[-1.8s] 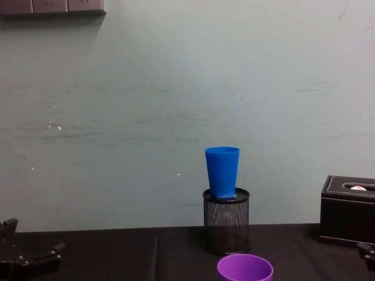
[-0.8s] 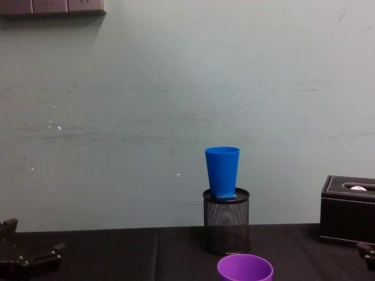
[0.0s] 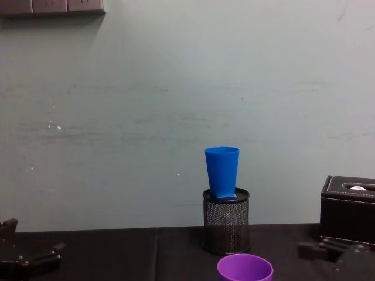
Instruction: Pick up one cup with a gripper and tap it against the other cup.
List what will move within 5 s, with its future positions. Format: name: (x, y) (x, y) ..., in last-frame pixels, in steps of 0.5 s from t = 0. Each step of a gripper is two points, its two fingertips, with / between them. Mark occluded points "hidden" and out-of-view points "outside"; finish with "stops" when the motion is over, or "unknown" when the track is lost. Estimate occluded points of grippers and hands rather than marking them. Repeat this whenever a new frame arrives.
purple plastic cup: (245, 275) (245, 275) (245, 275) (245, 275) (247, 275) (251, 258) (254, 242) (256, 225) (253, 212) stops
right gripper: (272, 280)/(299, 251) (244, 280)/(272, 263) (229, 280)/(254, 259) (224, 280)/(248, 257) (229, 280)/(252, 262) (232, 258)/(254, 237) (235, 235)/(257, 212) (237, 212)/(259, 191) (234, 196)/(257, 178) stops

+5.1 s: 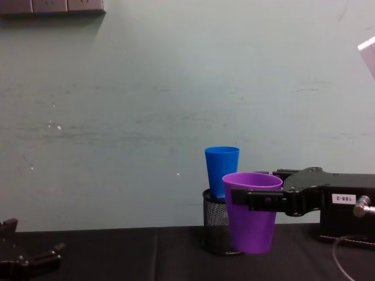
purple plastic cup: (252, 212) (252, 212) (252, 212) (252, 209) (252, 205) (251, 196) (251, 179) (245, 171) (238, 168) (236, 165) (233, 161)
right gripper: (233, 197)/(256, 179) (233, 197)/(256, 179) (233, 197)/(256, 179) (232, 194)/(256, 176) (232, 190)/(255, 172) (231, 182)/(256, 166) (231, 166)/(258, 154) (226, 157)/(253, 147) (219, 154)/(246, 145) (217, 151)/(244, 142) (215, 148)/(242, 139)

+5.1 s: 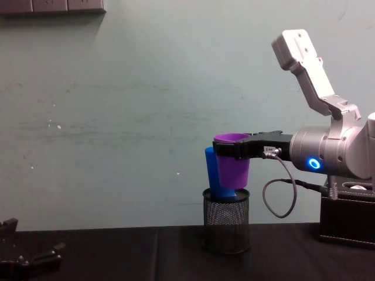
right gripper: (214, 148)/(241, 139) (215, 145)/(242, 136) (213, 143)/(240, 134) (212, 141)/(239, 132) stops

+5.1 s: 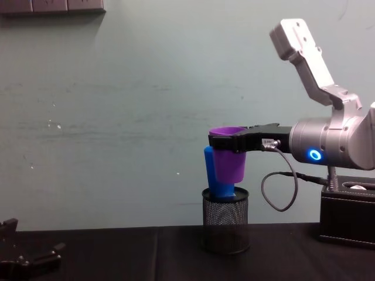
purple plastic cup: (229, 155) (224, 162) (248, 197) (256, 235) (261, 262) (262, 270) (263, 273) (264, 275) stops
right gripper: (210, 141)/(237, 132) (204, 147)/(234, 136) (227, 184)/(254, 165) (236, 228)/(261, 205) (242, 263)/(265, 237) (242, 278)/(266, 252) (243, 280)/(267, 259) (244, 280)/(268, 262) (241, 280)/(269, 258) (239, 280)/(268, 248) (255, 226)/(291, 202)

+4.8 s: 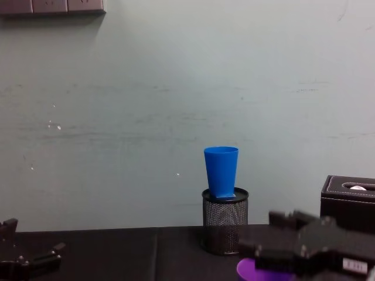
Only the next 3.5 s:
right gripper: (240, 249)/(271, 218) (276, 193)/(321, 177) (304, 222)/(354, 210) (303, 225)/(354, 213) (303, 227)/(353, 215) stops

